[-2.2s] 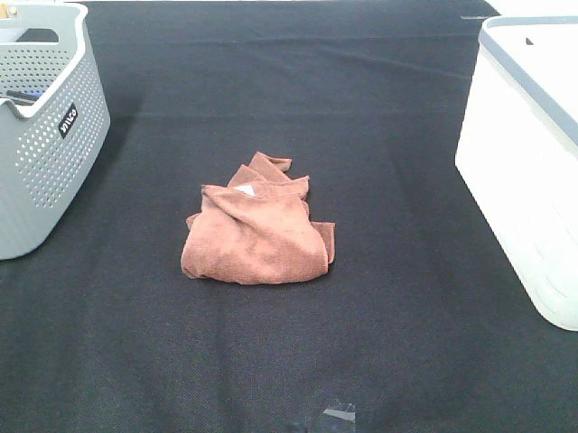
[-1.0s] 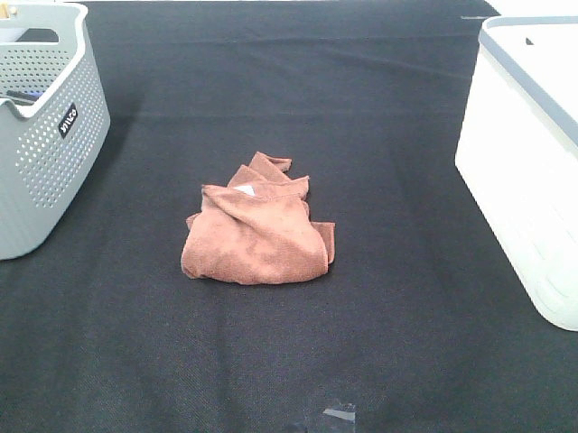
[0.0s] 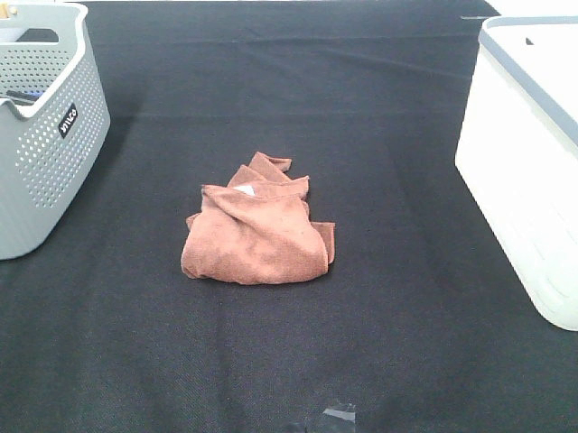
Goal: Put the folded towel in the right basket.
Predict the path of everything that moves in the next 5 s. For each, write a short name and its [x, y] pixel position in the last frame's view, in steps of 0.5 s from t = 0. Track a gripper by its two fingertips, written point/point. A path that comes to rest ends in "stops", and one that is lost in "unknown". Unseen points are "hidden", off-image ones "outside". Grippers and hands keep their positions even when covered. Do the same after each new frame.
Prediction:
salmon folded towel: [257, 231] [257, 231] [257, 231] [257, 231] [257, 231] [257, 231] [257, 231] [257, 231] [257, 231] [246, 231] [228, 231]
black robot gripper: outside outside outside outside outside outside [301, 197]/[368, 224] [294, 208]/[357, 235] [281, 208]/[342, 241] [253, 217]/[297, 241] [215, 238]/[231, 242]

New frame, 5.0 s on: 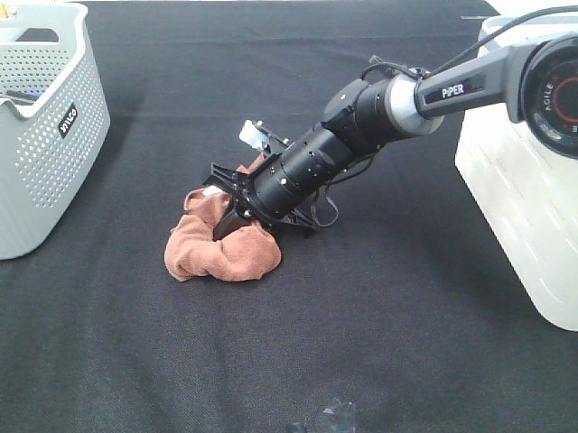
salmon folded towel: [228, 231] [256, 110] [274, 38] hidden hidden hidden hidden hidden hidden hidden hidden
black robot gripper: [215, 238]/[231, 242] [241, 104]/[252, 108] [256, 23]/[265, 28] outside outside outside outside outside outside outside outside

